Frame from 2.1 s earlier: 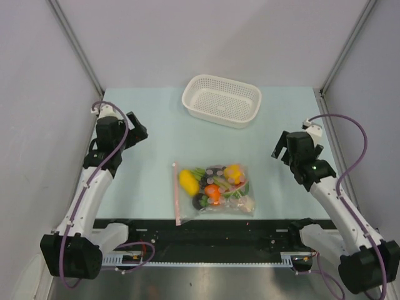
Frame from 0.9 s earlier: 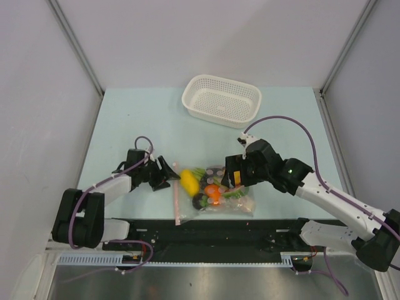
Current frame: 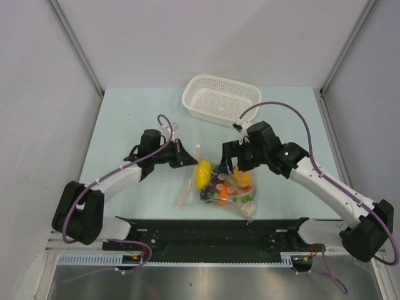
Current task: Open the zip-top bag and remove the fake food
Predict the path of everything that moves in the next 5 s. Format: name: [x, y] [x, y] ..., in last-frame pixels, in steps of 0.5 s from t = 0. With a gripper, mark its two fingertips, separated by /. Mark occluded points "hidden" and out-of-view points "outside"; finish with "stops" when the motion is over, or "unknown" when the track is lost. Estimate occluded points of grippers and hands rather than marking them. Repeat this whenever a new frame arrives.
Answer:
yellow mango: [203, 174] [211, 172] [213, 172] [212, 174] [211, 175] [212, 175] [214, 175] [216, 172] [214, 172] [219, 177] [218, 176]
dark round fruit: [208, 194] [216, 194] [218, 196] [218, 197] [219, 198] [218, 198] [217, 198] [217, 195] [218, 196] [227, 200] [226, 199]
orange fruit: [223, 194] [229, 194] [230, 195] [229, 195] [229, 196] [229, 196] [228, 196] [228, 193] [226, 191] [231, 193] [231, 192]
green and white celery stalk: [230, 188] [231, 186] [230, 185] [229, 186] [229, 186] [228, 184] [228, 182] [228, 179] stops
dark grape bunch: [219, 176] [225, 174] [226, 174] [225, 173] [225, 174] [226, 173] [229, 173] stops
robot's left gripper: [197, 162]/[197, 162] [201, 160]/[201, 160] [204, 154]/[204, 154] [203, 157]/[203, 157] [203, 158]/[203, 158] [200, 158]/[200, 158] [197, 150]/[206, 152] [210, 144]/[210, 144] [207, 144]/[212, 148] [210, 134]/[217, 142] [216, 136]/[218, 139]
robot's right gripper: [219, 170]/[237, 165] [223, 144]/[232, 136] [217, 153]/[223, 142] [214, 150]/[215, 136] [202, 149]/[199, 139] [205, 144]/[205, 144] [210, 143]/[210, 143] [215, 148]/[215, 140] [210, 140]/[210, 140] [214, 146]/[214, 146] [214, 145]/[214, 145]

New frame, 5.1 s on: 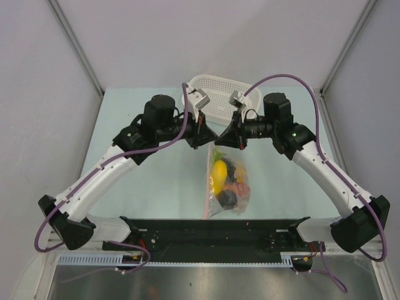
clear zip-top bag: [226, 182] [221, 157] [211, 158] [210, 162] [211, 163] [211, 163] [211, 163] [212, 164] [213, 166] stops
yellow mango: [218, 176] [221, 152] [212, 157] [210, 160] [211, 160] [211, 160] [212, 161] [213, 161] [213, 162] stops
dark round fruit: [226, 199] [210, 170] [204, 175] [210, 181] [215, 181] [215, 181] [216, 182] [217, 183] [218, 184] [219, 185] [217, 187]
orange fruit: [231, 192] [219, 168] [202, 174] [201, 181] [204, 182] stops
green and white celery stalk: [228, 178] [227, 155] [212, 159] [207, 163] [206, 164] [206, 164] [206, 164] [206, 164] [206, 166] stops
yellow bell pepper: [240, 173] [240, 158] hidden hidden hidden hidden hidden hidden hidden hidden hidden
dark grape bunch: [229, 169] [232, 155] [221, 165] [218, 170] [218, 171] [218, 171] [219, 172] [220, 172] [220, 173] [219, 175] [219, 176]
watermelon slice: [242, 190] [230, 172] [214, 178] hidden hidden hidden hidden hidden hidden hidden hidden
robot's left gripper: [217, 136]/[217, 136] [217, 137]/[217, 137] [197, 167]/[197, 167] [207, 175]/[207, 175] [210, 174]/[210, 174] [210, 175]/[210, 175] [201, 165]/[212, 171] [205, 143]/[220, 145] [210, 144]/[210, 144] stops
robot's right gripper: [215, 142]/[215, 142] [240, 119]/[240, 119] [227, 116]/[227, 116] [210, 123]/[224, 121] [232, 135]/[242, 136] [226, 136]/[236, 138] [223, 142]/[223, 142] [222, 144]/[222, 144] [230, 146]/[230, 146] [237, 146]/[246, 145] [216, 159]/[219, 159]

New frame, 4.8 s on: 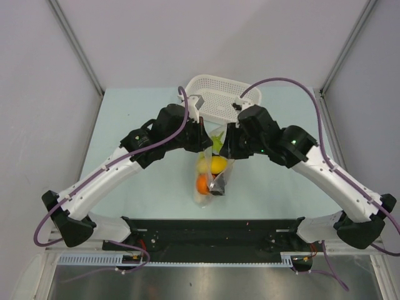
yellow mango: [212, 164] [214, 163] [215, 162] [214, 161] [211, 160] [214, 155] [232, 132] [251, 101] [238, 104] [229, 97] [221, 95]
green and white celery stalk: [205, 167] [204, 168] [204, 169] [203, 169] [202, 169] [201, 170] stops
dark grape bunch: [219, 176] hidden hidden hidden [219, 172] [216, 170] [211, 167] stops
robot's left gripper: [212, 143]/[212, 143] [212, 142]/[212, 142] [216, 150]/[216, 150] [216, 149]/[216, 149] [212, 150]/[212, 150] [198, 148]/[198, 148] [193, 151]/[193, 151] [191, 153]/[191, 153] [195, 153]/[195, 153] [198, 151]/[198, 151] [200, 150]/[200, 150]
robot's right gripper: [220, 153]/[224, 152] [210, 160]/[224, 162] [208, 163]/[226, 173] [208, 156]/[222, 168] [210, 160]/[219, 164] [205, 165]/[216, 161] [240, 128]/[253, 128] [250, 102]/[258, 108] [239, 100]/[250, 107] [226, 111]/[243, 115] [220, 151]/[220, 151]

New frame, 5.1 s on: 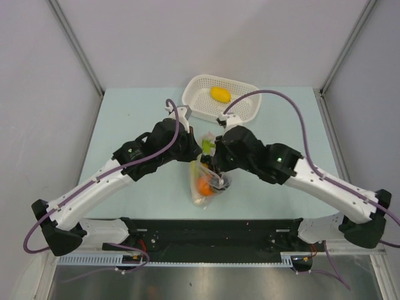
clear zip-top bag: [210, 171] [212, 172] [214, 175] stops
dark round fruit: [221, 182] [222, 184] [224, 187] [225, 188] [236, 152] [247, 116] [244, 103] [242, 107] hidden hidden [239, 103]
green and white celery stalk: [198, 171] [200, 172] [201, 173] [201, 175] [204, 174] [207, 173] [207, 173] [207, 174] [207, 174] [207, 174] [202, 173]
yellow bell pepper: [204, 169] [205, 170] [206, 172] [207, 174] [209, 174] [211, 174] [212, 174] [211, 174] [211, 174] [211, 174] hidden
dark grape bunch: [211, 165] [212, 166] hidden hidden hidden [221, 173] stops
robot's left gripper: [201, 150]/[201, 150] [203, 149]/[203, 149] [212, 156]/[212, 156] [216, 162]/[216, 162] [211, 157]/[211, 157] [207, 157]/[207, 157] [205, 158]/[205, 158] [206, 158]/[206, 158] [206, 158]/[206, 158] [208, 157]/[208, 157] [213, 150]/[213, 150]
robot's right gripper: [214, 159]/[214, 159] [217, 169]/[220, 168] [218, 185]/[232, 183] [218, 188]/[232, 186] [221, 174]/[234, 171] [241, 117]/[256, 119] [241, 100]/[253, 102] [234, 91]/[246, 93] [231, 91]/[251, 94] [221, 134]/[230, 133] [215, 164]/[218, 164]

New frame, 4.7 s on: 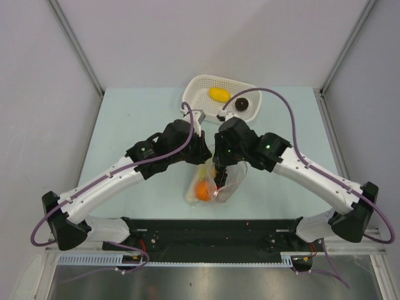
clear zip-top bag: [217, 176] [212, 175] [206, 177] [202, 178] [204, 178] [206, 181] [206, 182] [205, 184] [208, 185] [210, 183] [211, 182]
orange fruit: [204, 191] [204, 189] [201, 190] [198, 193] [200, 195] [202, 197] [205, 195] [208, 193] [213, 185] [225, 150] [240, 110]
green and white celery stalk: [206, 174] [200, 172] [192, 174] [188, 175] [189, 177] [191, 179] [192, 183] [192, 186] [193, 185] [195, 184] [197, 184]
yellow bell pepper: [211, 174] hidden hidden hidden [193, 175] [193, 177] [193, 178] [193, 180] [193, 181] stops
dark grape bunch: [220, 174] [216, 173] [211, 175] [209, 177] [210, 178] stops
watermelon slice: [215, 189] [214, 186] hidden hidden hidden hidden hidden [201, 194] [202, 195] [204, 197] [205, 197]
robot's left gripper: [211, 154]/[211, 154] [211, 150]/[211, 150] [204, 152]/[204, 152] [203, 154]/[204, 154] [181, 168]/[182, 168] [191, 193]/[191, 193] [191, 193]/[191, 193] [189, 160]/[202, 160] [196, 153]/[209, 152] [200, 153]/[200, 153] [202, 152]/[202, 152]
robot's right gripper: [214, 159]/[217, 159] [209, 167]/[219, 167] [198, 180]/[214, 179] [192, 185]/[205, 183] [193, 187]/[210, 185] [194, 194]/[211, 191] [199, 197]/[210, 194] [201, 189]/[216, 185] [205, 183]/[221, 179] [218, 157]/[236, 155] [239, 102]/[255, 106]

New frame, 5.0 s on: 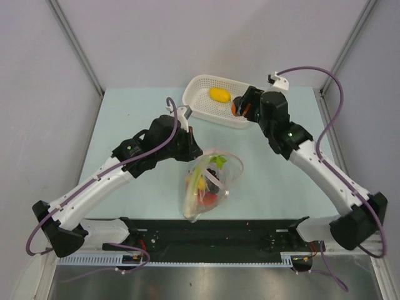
clear zip-top bag: [211, 182] [212, 182] [212, 182] [211, 182] [211, 182] [209, 186] [210, 189] [209, 191] [207, 195] [212, 186] [217, 186]
green and white celery stalk: [197, 184] [197, 184] [197, 184] [197, 184] [196, 184] [195, 186] [194, 187] [194, 189] [194, 192] [197, 185] [199, 189]
yellow bell pepper: [196, 182] [197, 183] [197, 184] [197, 183] [196, 183] [197, 182] [197, 182] [197, 183] [198, 182] [204, 176] [210, 179]
dark grape bunch: [212, 180] [212, 180] [212, 181] [212, 181] [212, 181] [213, 182] [214, 184] [214, 188] [214, 193] [219, 186] [223, 182]
robot's left gripper: [202, 152]/[202, 152] [204, 153]/[204, 153] [204, 153]/[204, 153] [204, 152]/[204, 152] [204, 150]/[204, 150] [205, 149]/[205, 149] [185, 156]/[194, 155] [185, 183]/[188, 183] [186, 185]/[190, 184] [186, 176]/[197, 176] [188, 177]/[202, 178]
robot's right gripper: [239, 102]/[255, 106] [239, 102]/[252, 108] [230, 97]/[247, 105] [222, 115]/[241, 117] [217, 158]/[218, 158] [214, 181]/[214, 181] [214, 189]/[215, 189] [206, 196]/[216, 193] [207, 203]/[211, 201] [213, 193]/[216, 192] [216, 192]/[220, 191]

